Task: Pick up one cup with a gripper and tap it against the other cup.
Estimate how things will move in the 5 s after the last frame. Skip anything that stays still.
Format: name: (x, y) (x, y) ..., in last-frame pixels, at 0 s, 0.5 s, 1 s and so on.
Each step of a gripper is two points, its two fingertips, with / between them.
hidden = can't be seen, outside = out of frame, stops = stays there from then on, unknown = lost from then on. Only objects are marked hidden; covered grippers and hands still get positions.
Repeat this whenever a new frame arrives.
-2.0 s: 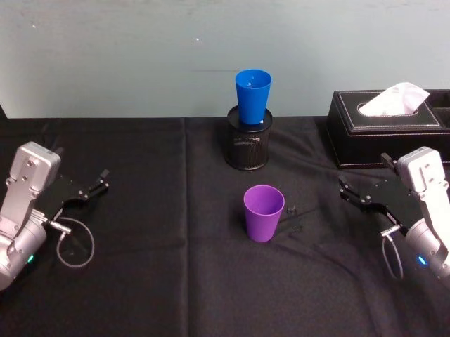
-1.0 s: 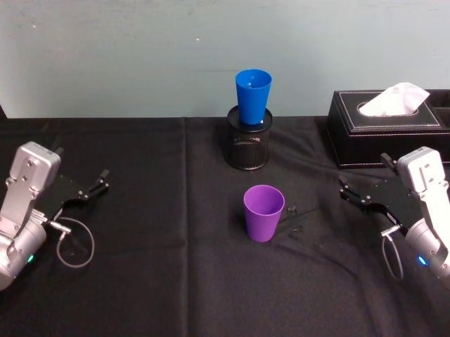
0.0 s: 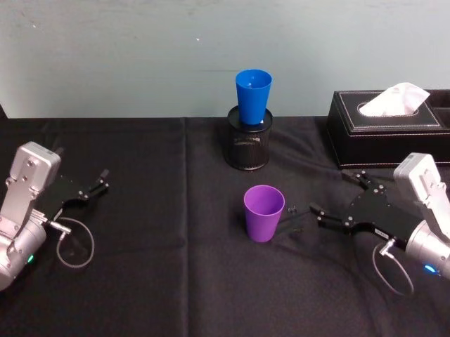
purple plastic cup: (263, 212) (263, 212) (263, 212) (263, 212) (263, 212) (263, 212) (266, 197) (270, 179) (273, 160) (272, 156) (270, 155)
robot's right gripper: (312, 208)/(342, 175) (303, 233)/(325, 195) (287, 228)/(308, 193) (271, 227)/(291, 193) (258, 225)/(277, 192) (253, 224)/(272, 193) (251, 217)/(267, 194) (256, 198)/(273, 176) (263, 164)/(281, 143) (258, 161)/(276, 139) (257, 161)/(276, 139)

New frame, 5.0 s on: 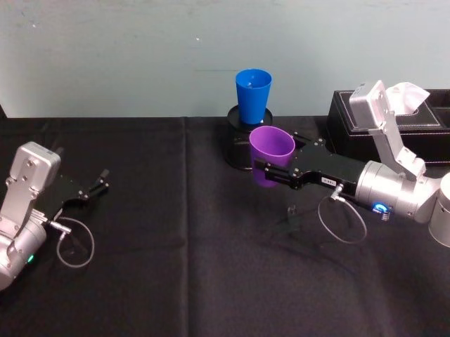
purple plastic cup: (270, 155) (270, 155) (270, 155) (270, 155) (270, 155) (270, 155) (270, 148) (266, 129) (259, 111) (254, 104) (252, 103)
robot's right gripper: (257, 161)/(276, 139) (257, 161)/(275, 138) (257, 161)/(275, 139) (257, 161)/(275, 139) (257, 161)/(275, 139) (257, 161)/(275, 139) (258, 157)/(276, 135) (253, 133)/(271, 113) (248, 113)/(265, 92) (241, 109)/(258, 89) (240, 107)/(257, 87)

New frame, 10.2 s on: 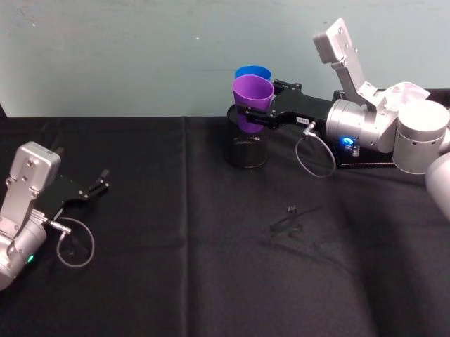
purple plastic cup: (252, 103) (252, 103) (250, 107) (255, 124) (263, 135) (268, 151) (269, 163) (270, 175) (273, 187) (274, 196) (273, 200)
robot's right gripper: (240, 106)/(258, 87) (240, 106)/(258, 87) (237, 113)/(255, 93) (243, 129)/(260, 107) (250, 142)/(268, 119) (256, 159)/(275, 136) (257, 169)/(275, 147) (257, 181)/(276, 159) (261, 198)/(279, 177) (262, 200)/(281, 179) (261, 205)/(279, 184)

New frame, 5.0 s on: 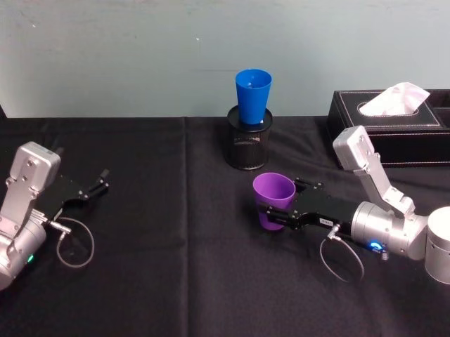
robot's right gripper: (261, 205)/(279, 184) (260, 209)/(279, 186) (260, 210)/(285, 182) (273, 195)/(301, 165) (292, 203)/(328, 174) (307, 192)/(347, 170) (316, 187)/(359, 167) stops

